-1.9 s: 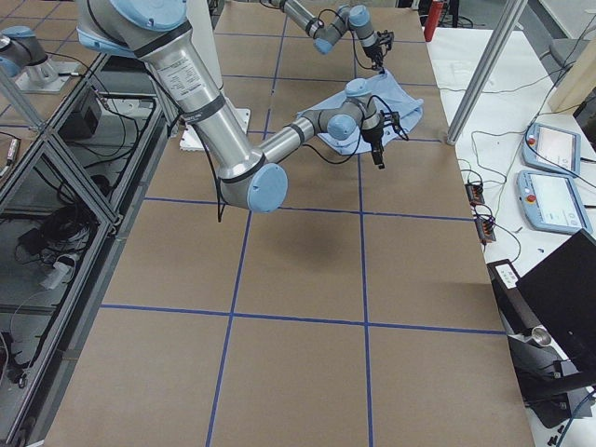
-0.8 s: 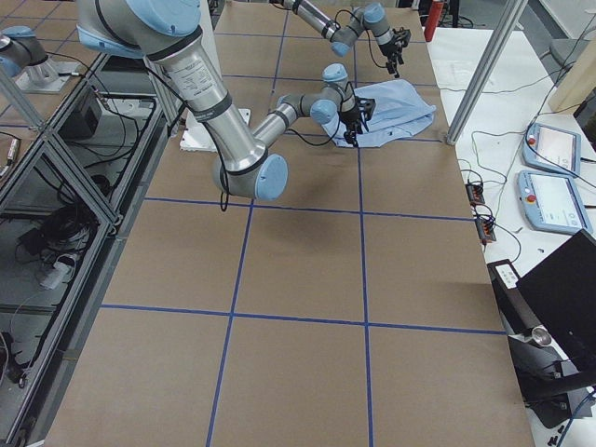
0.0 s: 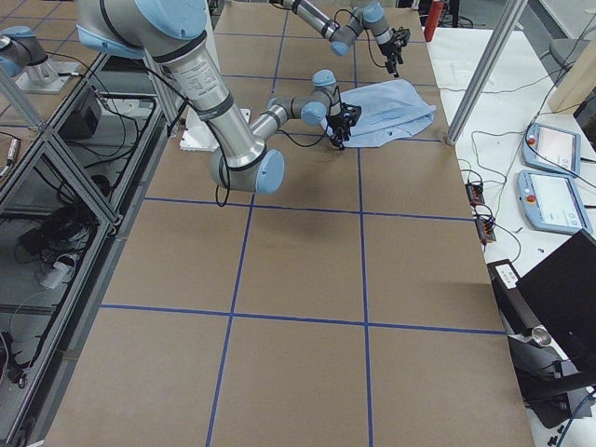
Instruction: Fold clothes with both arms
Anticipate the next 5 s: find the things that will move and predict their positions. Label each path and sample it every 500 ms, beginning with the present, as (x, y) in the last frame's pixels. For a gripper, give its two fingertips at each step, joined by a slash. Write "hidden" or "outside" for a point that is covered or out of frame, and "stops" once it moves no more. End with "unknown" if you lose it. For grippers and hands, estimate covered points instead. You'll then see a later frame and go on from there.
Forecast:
light blue shirt: (377, 114) (377, 114) (377, 114) (359, 127) (347, 134) (339, 137) (332, 140) stops
robot's right gripper: (347, 141)/(343, 150) (345, 142)/(342, 147) (343, 144)/(343, 144) (316, 144)/(316, 144) (285, 153)/(285, 153) (289, 143)/(286, 153) (314, 131)/(314, 144) (322, 137)/(322, 143) (323, 140)/(323, 144) (325, 144)/(325, 144) (331, 153)/(331, 154)

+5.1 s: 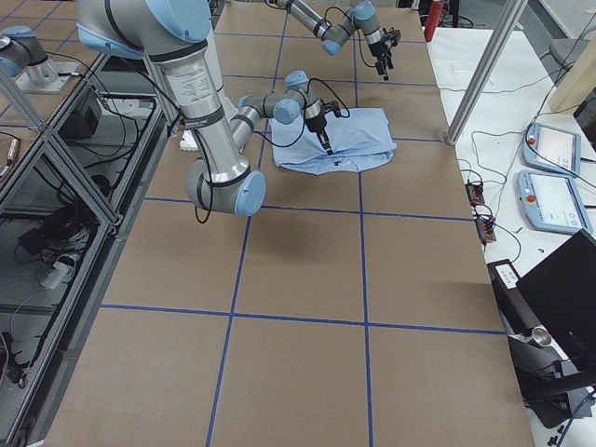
robot's left gripper: (391, 71)/(386, 81) (390, 72)/(385, 82) (390, 72)/(385, 82) (389, 72)/(385, 82) (389, 72)/(384, 82) (389, 72)/(384, 82) (389, 72)/(384, 82) (389, 72)/(384, 82) (389, 72)/(384, 82) (388, 72)/(384, 82) (357, 83)/(355, 88)
robot's right gripper: (331, 155)/(331, 155) (329, 158)/(329, 160) (345, 135)/(347, 147) (372, 129)/(374, 143) (374, 140)/(376, 150) (372, 144)/(374, 153) (373, 150)/(373, 150) (373, 153)/(373, 153) (369, 162)/(369, 162) (373, 153)/(374, 160) (365, 140)/(366, 158)

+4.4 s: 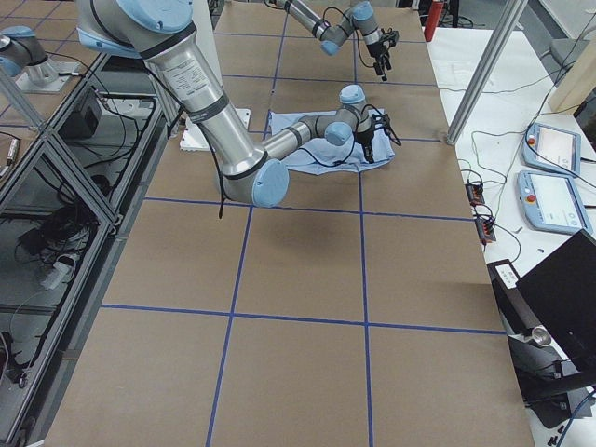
robot's left gripper: (389, 72)/(384, 82) (369, 80)/(366, 86) (320, 89)/(319, 92) (285, 102)/(286, 105) (270, 113)/(272, 115) (268, 116)/(270, 117) (271, 115)/(273, 117) stops
robot's right gripper: (371, 158)/(371, 163) (369, 139)/(371, 156) (345, 144)/(341, 164) (323, 139)/(316, 159) (321, 138)/(314, 158) (321, 138)/(314, 158) stops

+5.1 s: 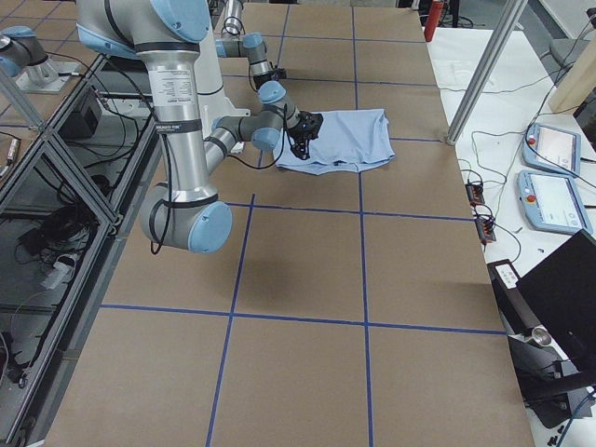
light blue shirt: (332, 141) (332, 141) (332, 141) (332, 141) (332, 141) (332, 141) (332, 141) (333, 141) (333, 141) (330, 138) (323, 132)
robot's left gripper: (273, 119)/(273, 119) (274, 118)/(274, 118) (274, 118)/(274, 118) (273, 118)/(274, 118) (273, 118)/(274, 118) (273, 118)/(274, 118) (273, 118)/(273, 118) (273, 118)/(273, 118) (273, 118)/(273, 118) (273, 115)/(273, 115) (267, 87)/(268, 87)
robot's right gripper: (316, 138)/(308, 157) (304, 145)/(296, 158) (291, 153)/(282, 165) (290, 155)/(282, 166) (290, 158)/(283, 168) (289, 159)/(282, 169) (289, 160)/(282, 170) (288, 162)/(282, 170) (287, 165)/(286, 166) (288, 157)/(288, 158) (281, 127)/(281, 128)

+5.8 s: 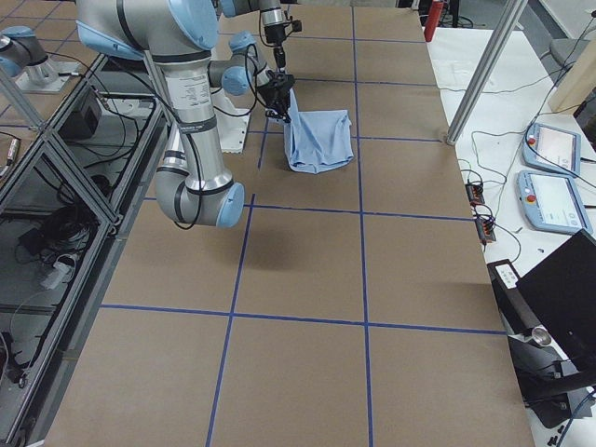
light blue shirt: (315, 136) (319, 137) (323, 138) (326, 139) (329, 141) stops
robot's left gripper: (283, 79)/(283, 79) (318, 85)/(318, 85) (338, 102)/(339, 103) (345, 107)/(345, 108) (347, 106)/(347, 108) (348, 98)/(349, 106) (349, 97)/(349, 105) (349, 96)/(349, 103) (349, 95)/(349, 103) (349, 96)/(349, 103) (346, 101)/(347, 109)
robot's right gripper: (289, 122)/(289, 123) (322, 129)/(322, 129) (346, 145)/(346, 145) (352, 152)/(352, 152) (355, 149)/(352, 154) (349, 129)/(346, 144) (335, 130)/(335, 144) (340, 139)/(342, 152) (358, 146)/(360, 157) (383, 151)/(385, 163) (389, 141)/(392, 155)

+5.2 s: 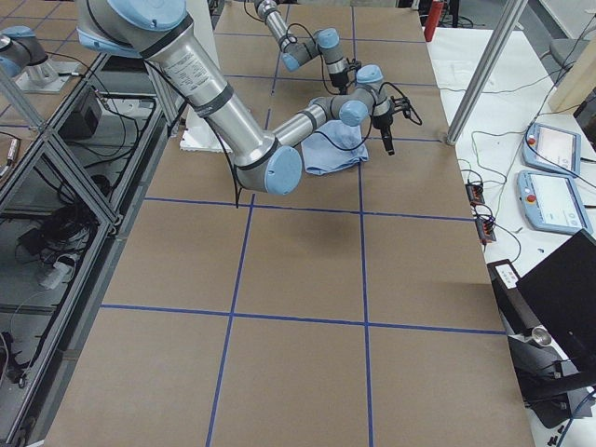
robot's left gripper: (347, 104)/(348, 113) (345, 108)/(346, 117) (343, 111)/(343, 121) (352, 108)/(354, 118) (365, 96)/(366, 106) (366, 90)/(366, 99) (366, 90)/(366, 99) (366, 90)/(366, 99) (365, 90)/(365, 99) (365, 89)/(365, 98) (359, 66)/(356, 76)
robot's right gripper: (389, 140)/(392, 154) (389, 139)/(391, 154) (388, 139)/(391, 154) (388, 139)/(391, 154) (379, 132)/(380, 147) (363, 136)/(362, 149) (359, 147)/(358, 155) (364, 151)/(363, 152) (371, 156)/(371, 157) (377, 151)/(378, 160) (385, 158)/(389, 176)

